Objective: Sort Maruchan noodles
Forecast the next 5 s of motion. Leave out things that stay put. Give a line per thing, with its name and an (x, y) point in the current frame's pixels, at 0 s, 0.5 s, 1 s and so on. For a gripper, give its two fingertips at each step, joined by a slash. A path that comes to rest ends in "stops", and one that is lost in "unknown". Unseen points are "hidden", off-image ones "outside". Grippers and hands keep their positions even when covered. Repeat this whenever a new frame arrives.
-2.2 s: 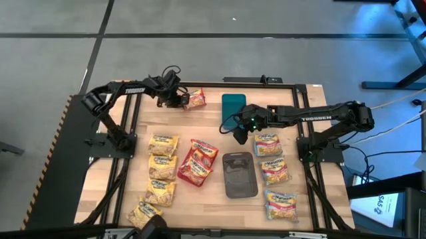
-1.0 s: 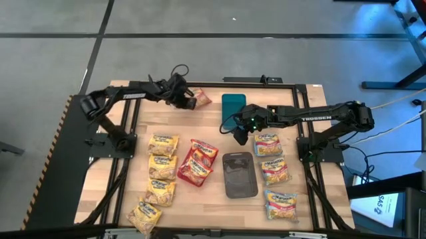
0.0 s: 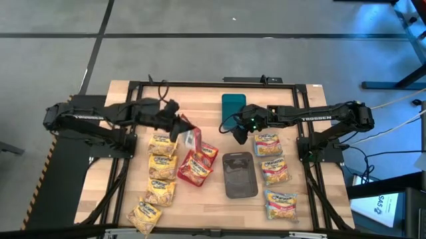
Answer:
red Maruchan noodle packet: (191, 133) (196, 150) (202, 163) (197, 165) (195, 171) stops
robot's left gripper: (195, 128)/(195, 128) (195, 152)/(195, 152) (197, 167)/(197, 167) (189, 172)/(189, 172) (177, 175)/(177, 175) (182, 172)/(182, 172) (183, 169)/(184, 170) (180, 167)/(181, 169) (177, 165)/(178, 167) (183, 181)/(183, 183) (187, 181)/(187, 182)
robot's right gripper: (231, 131)/(237, 124) (231, 131)/(237, 124) (231, 131)/(237, 125) (231, 132)/(237, 126) (231, 132)/(237, 126) (231, 132)/(237, 126) (231, 132)/(237, 126) (231, 133)/(236, 127) (232, 134)/(237, 127) (233, 134)/(238, 128) (223, 138)/(227, 131)

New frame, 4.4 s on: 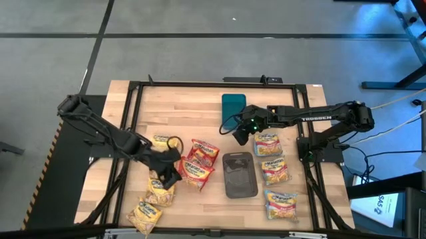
robot's left gripper: (181, 179)/(182, 180) (187, 181)/(188, 182) (186, 181)/(186, 182) (185, 181)/(186, 182) (186, 180)/(187, 182) (187, 180)/(187, 182) (188, 182)/(189, 183) (192, 181)/(192, 181) (190, 181)/(190, 181) (193, 176)/(193, 176) (193, 175)/(193, 175)
robot's right gripper: (233, 134)/(238, 128) (228, 135)/(233, 129) (210, 147)/(214, 138) (207, 152)/(211, 143) (206, 162)/(209, 152) (203, 165)/(207, 156) (203, 167)/(206, 158) (204, 164)/(205, 162) (204, 162)/(204, 162) (201, 161)/(201, 161) (202, 159)/(202, 159)

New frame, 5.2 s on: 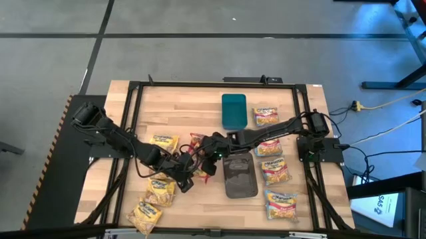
robot's left gripper: (193, 175)/(193, 175) (193, 174)/(193, 174) (194, 171)/(194, 171) (196, 168)/(196, 168) (193, 166)/(193, 166) (193, 165)/(193, 165) (196, 166)/(196, 166) (197, 164)/(197, 164) (196, 160)/(197, 161) (194, 151)/(195, 153) (194, 141)/(196, 143)
robot's right gripper: (201, 158)/(201, 158) (201, 153)/(201, 153) (202, 150)/(202, 150) (201, 148)/(201, 148) (201, 147)/(201, 147) (199, 144)/(199, 144) (199, 144)/(199, 144) (200, 145)/(200, 145) (203, 146)/(204, 145) (202, 147)/(204, 141) (206, 139)/(208, 133)

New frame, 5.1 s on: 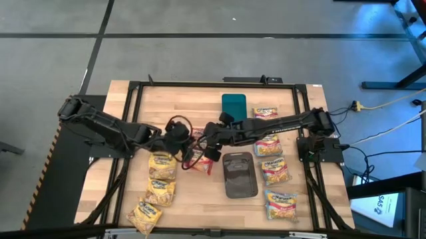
robot's left gripper: (195, 137)/(196, 139) (197, 139)/(198, 141) (198, 139)/(199, 140) (194, 127)/(195, 128) (170, 127)/(171, 130) (171, 136)/(172, 138) (174, 131)/(175, 133) (174, 130)/(175, 132) stops
robot's right gripper: (207, 138)/(210, 133) (209, 138)/(210, 135) (209, 138)/(210, 137) (219, 129)/(220, 128) (251, 131)/(251, 130) (262, 140)/(262, 139) (266, 137)/(267, 136) (266, 132)/(266, 131) (271, 115)/(272, 114) (268, 112)/(275, 108) (269, 111)/(279, 109)

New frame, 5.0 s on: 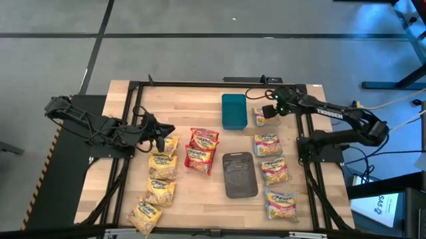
blue Maruchan noodle packet: (266, 117) (262, 118) (261, 117) (260, 117) (264, 112) (261, 100) (245, 91) (235, 92) (233, 96) stops
robot's right gripper: (269, 111)/(279, 109) (263, 116)/(272, 116) (262, 118)/(269, 118) (264, 117)/(265, 117) (267, 110)/(267, 110) (266, 93)/(266, 93) (249, 89)/(249, 89) (237, 88)/(237, 88) (236, 90)/(236, 90) (234, 95)/(236, 94) (232, 94)/(238, 90)

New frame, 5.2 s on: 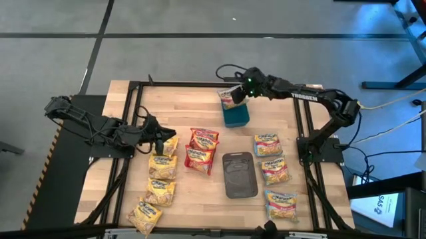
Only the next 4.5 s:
blue Maruchan noodle packet: (232, 97) (232, 98) (230, 98) (227, 99) (224, 99) stops
blue Maruchan noodle packet: (268, 145) (268, 145) (268, 145) (268, 145) (268, 145) (268, 145) (268, 145) (268, 145) (268, 145) (258, 145)
robot's right gripper: (235, 91)/(242, 87) (241, 98)/(248, 95) (242, 100)/(243, 99) (236, 103)/(236, 103) (234, 98)/(234, 98) (242, 102)/(242, 102) (267, 126)/(267, 126) (274, 137)/(276, 135) (274, 144)/(282, 140) (263, 146)/(270, 144)

